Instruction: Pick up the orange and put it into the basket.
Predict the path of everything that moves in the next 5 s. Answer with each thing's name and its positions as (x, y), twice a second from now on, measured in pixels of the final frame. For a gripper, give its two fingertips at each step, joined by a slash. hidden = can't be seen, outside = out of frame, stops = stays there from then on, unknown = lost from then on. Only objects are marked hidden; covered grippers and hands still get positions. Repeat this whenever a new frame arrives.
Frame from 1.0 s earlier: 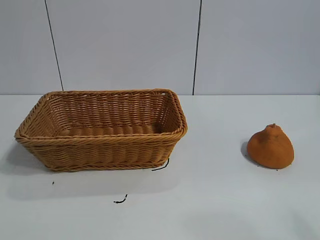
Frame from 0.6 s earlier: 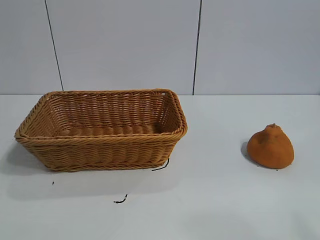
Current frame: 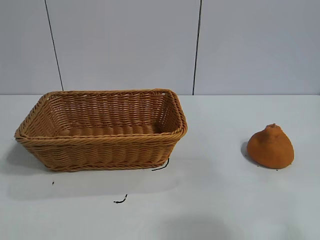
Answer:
orange with knobby top: (270, 147) (270, 147) (270, 147) (270, 147) (272, 129) (267, 59) (218, 37) (139, 70) (112, 123) (115, 131) (115, 131)
black robot gripper: outside outside (277, 95)/(319, 94) (261, 141)/(306, 140) (265, 136)/(293, 129) (263, 65)/(285, 53) (214, 44)/(235, 32) (136, 78)/(154, 66) (105, 127)/(127, 116) (93, 118)/(136, 109) (116, 55)/(161, 51)

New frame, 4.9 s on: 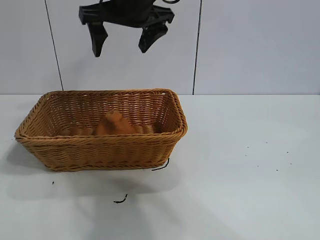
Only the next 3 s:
black robot gripper: (97, 56)/(143, 53) (175, 49)/(218, 47) (224, 50)/(266, 49) (260, 80)/(296, 79) (319, 130)/(319, 128) outside outside

